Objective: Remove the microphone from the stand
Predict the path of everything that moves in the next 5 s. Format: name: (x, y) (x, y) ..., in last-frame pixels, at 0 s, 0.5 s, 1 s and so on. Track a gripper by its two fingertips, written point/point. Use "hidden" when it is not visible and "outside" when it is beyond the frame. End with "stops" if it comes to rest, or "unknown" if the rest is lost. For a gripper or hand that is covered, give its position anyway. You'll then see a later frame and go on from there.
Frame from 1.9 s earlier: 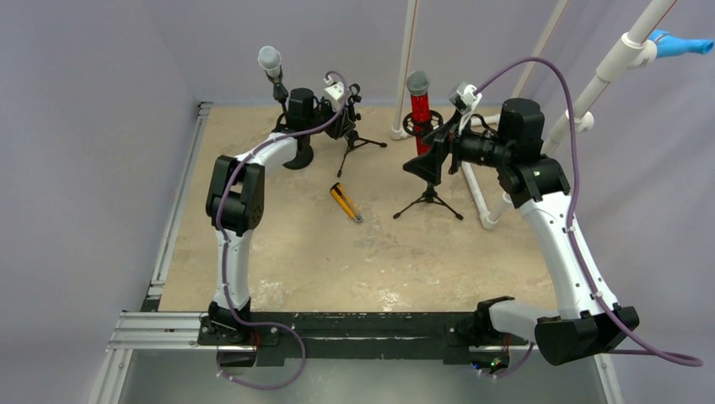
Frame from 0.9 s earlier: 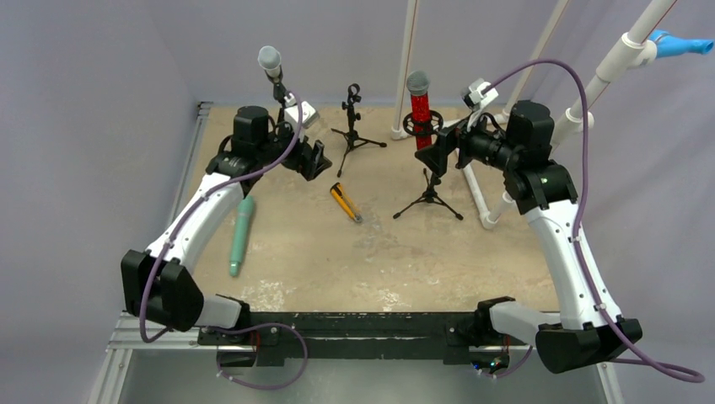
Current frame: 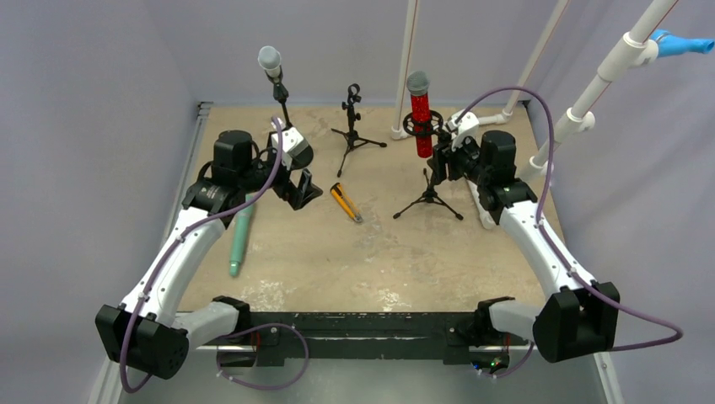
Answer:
red microphone: (421, 114) (423, 113) (415, 119) (385, 143) (355, 166) (352, 171) stops
black tripod stand with ring mount: (430, 169) (432, 167) (428, 172) (406, 189) (383, 207) stops
robot's left gripper: (300, 164)/(321, 190) (300, 168)/(320, 195) (308, 162)/(326, 190) (327, 150)/(340, 181) (343, 147)/(351, 183) (357, 152)/(360, 172) (359, 159)/(361, 171) stops
robot's right gripper: (429, 160)/(447, 150) (430, 149)/(440, 144) (421, 156)/(430, 149) (379, 185)/(384, 175) (373, 198)/(376, 187) (373, 201)/(376, 190) (376, 211)/(383, 184) (384, 193)/(396, 157) (371, 171)/(384, 148) (371, 173)/(382, 154) (369, 170)/(372, 163)

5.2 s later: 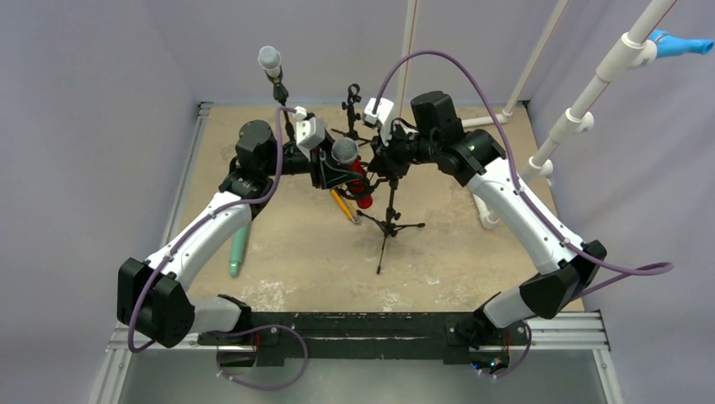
red microphone: (355, 173) (355, 173) (355, 174) (355, 175) (354, 175) (354, 175) (353, 175) (352, 172) (348, 165) (344, 156) (329, 146)
robot's left gripper: (361, 160)/(362, 173) (361, 160)/(363, 173) (361, 161)/(362, 175) (360, 161)/(362, 175) (361, 163)/(362, 176) (361, 163)/(362, 176) (361, 163)/(362, 176) (359, 162)/(361, 175) (356, 154)/(357, 167) (352, 143)/(353, 156) (337, 130)/(340, 144)
robot's right gripper: (371, 166)/(372, 164) (373, 167)/(373, 165) (373, 176)/(378, 163) (386, 188)/(387, 172) (375, 207)/(372, 191) (374, 198)/(372, 183) (370, 195)/(368, 185) stops

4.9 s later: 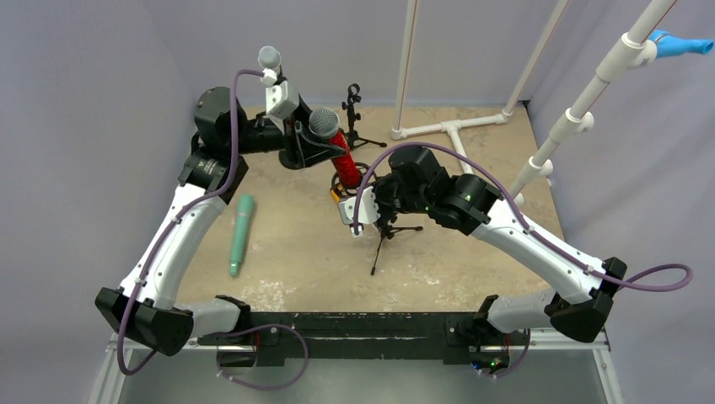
red microphone: (336, 147) (297, 143) (276, 173) (269, 202) (267, 220) (268, 230) (269, 235) (271, 237) stops
robot's left gripper: (343, 133)/(346, 147) (303, 126)/(310, 140) (276, 155)/(287, 162) (268, 185)/(279, 189) (269, 206)/(279, 208) (269, 218)/(279, 219) (271, 223)/(281, 224) (272, 226)/(282, 226) (271, 225)/(284, 226) (265, 213)/(285, 214) (259, 183)/(281, 188)
robot's right gripper: (369, 193)/(367, 185) (369, 192)/(367, 185) (369, 194)/(367, 184) (373, 204)/(370, 180) (375, 208)/(370, 179) (376, 210)/(371, 177) (376, 210)/(371, 177) (376, 211)/(371, 178) (376, 211)/(371, 177) (376, 215)/(371, 173) (365, 198)/(366, 152)

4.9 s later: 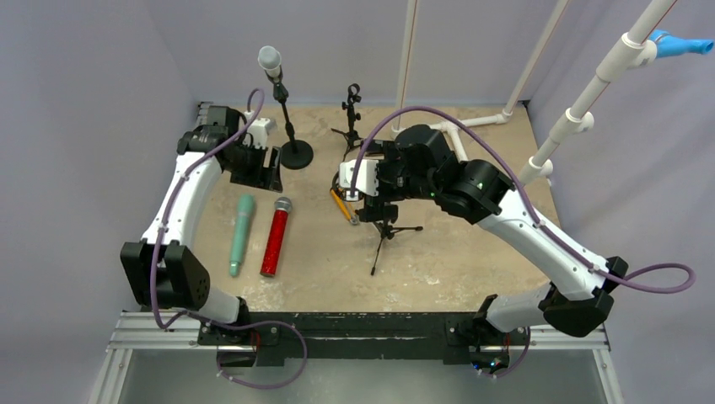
black tripod stand with ring mount: (379, 209) (379, 209) (379, 208) (380, 208) (376, 190) (372, 168) (361, 167) (357, 169) (357, 168) (354, 166) (352, 164)
robot's left gripper: (259, 185)/(281, 190) (264, 178)/(284, 191) (271, 180)/(290, 195) (271, 182)/(289, 197) (277, 181)/(293, 199) (308, 188)/(315, 212) (353, 181)/(356, 203) (367, 190)/(367, 200) (368, 197)/(368, 200) (366, 194)/(366, 196) (364, 189)/(365, 191)
robot's right gripper: (366, 200)/(367, 155) (388, 190)/(403, 149) (391, 217)/(404, 184) (375, 204)/(383, 185) (377, 192)/(378, 189) (375, 152)/(377, 149) (366, 145)/(367, 142) (363, 147)/(364, 144) (365, 148)/(366, 142) (371, 181)/(378, 161) (370, 174)/(373, 165)

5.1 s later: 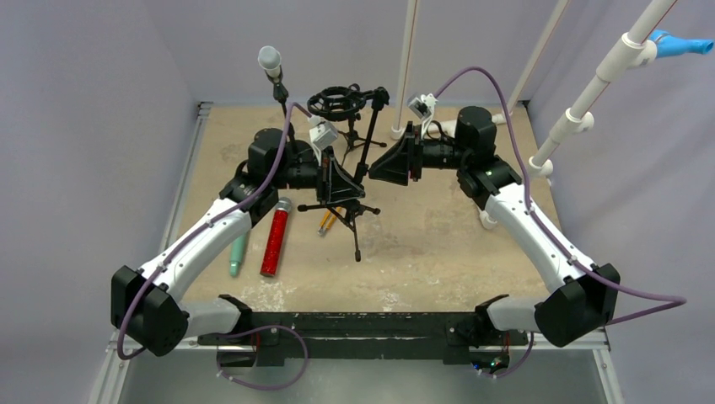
robot's left gripper: (364, 189)/(365, 191) (363, 190)/(364, 192) (366, 190)/(367, 191) (371, 184)/(372, 184) (368, 183)/(369, 185) (362, 186)/(363, 189) (362, 187)/(364, 190) (369, 183)/(370, 184) (375, 181)/(376, 182) (373, 181)/(374, 183) (368, 185)/(368, 187)
robot's right gripper: (370, 173)/(372, 165) (368, 173)/(369, 169) (368, 172)/(371, 165) (375, 168)/(378, 154) (384, 172)/(397, 143) (370, 167)/(376, 155) (368, 168)/(369, 165) (369, 163)/(372, 155) (376, 175)/(381, 155) (385, 176)/(394, 150) (375, 180)/(383, 160)

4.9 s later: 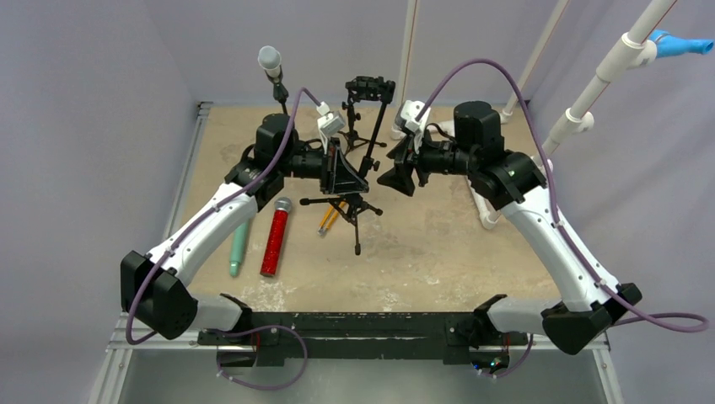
black tripod stand with ring mount: (359, 162) (359, 164) (361, 162) (361, 161) (356, 168) (356, 177) (354, 181) (353, 184) (356, 183) (358, 187) (376, 184)
robot's left gripper: (368, 184)/(369, 186) (369, 187)/(369, 189) (375, 182)/(376, 184) (371, 182)/(372, 184) (361, 191)/(362, 193) (360, 199)/(361, 202) (365, 189)/(366, 192) (370, 183)/(371, 185) (373, 182)/(375, 185) (376, 189)/(377, 192) (375, 190)/(379, 198)
robot's right gripper: (378, 179)/(387, 156) (372, 174)/(374, 167) (377, 165)/(380, 157) (385, 171)/(399, 140) (392, 127)/(415, 106) (383, 128)/(392, 121) (375, 152)/(383, 146) (370, 166)/(383, 155) (371, 173)/(382, 163) (370, 173)/(376, 167) (372, 175)/(375, 171)

